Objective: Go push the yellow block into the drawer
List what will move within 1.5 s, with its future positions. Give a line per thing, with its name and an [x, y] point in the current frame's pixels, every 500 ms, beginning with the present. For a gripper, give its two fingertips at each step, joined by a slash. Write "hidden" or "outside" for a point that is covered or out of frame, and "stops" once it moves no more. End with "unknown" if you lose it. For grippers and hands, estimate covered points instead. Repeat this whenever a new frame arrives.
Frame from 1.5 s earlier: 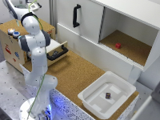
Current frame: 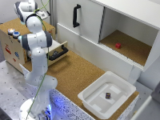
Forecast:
robot gripper: [28, 31]/[34, 28] [28, 32]/[35, 29] [29, 32]/[36, 29] [31, 32]/[38, 29]

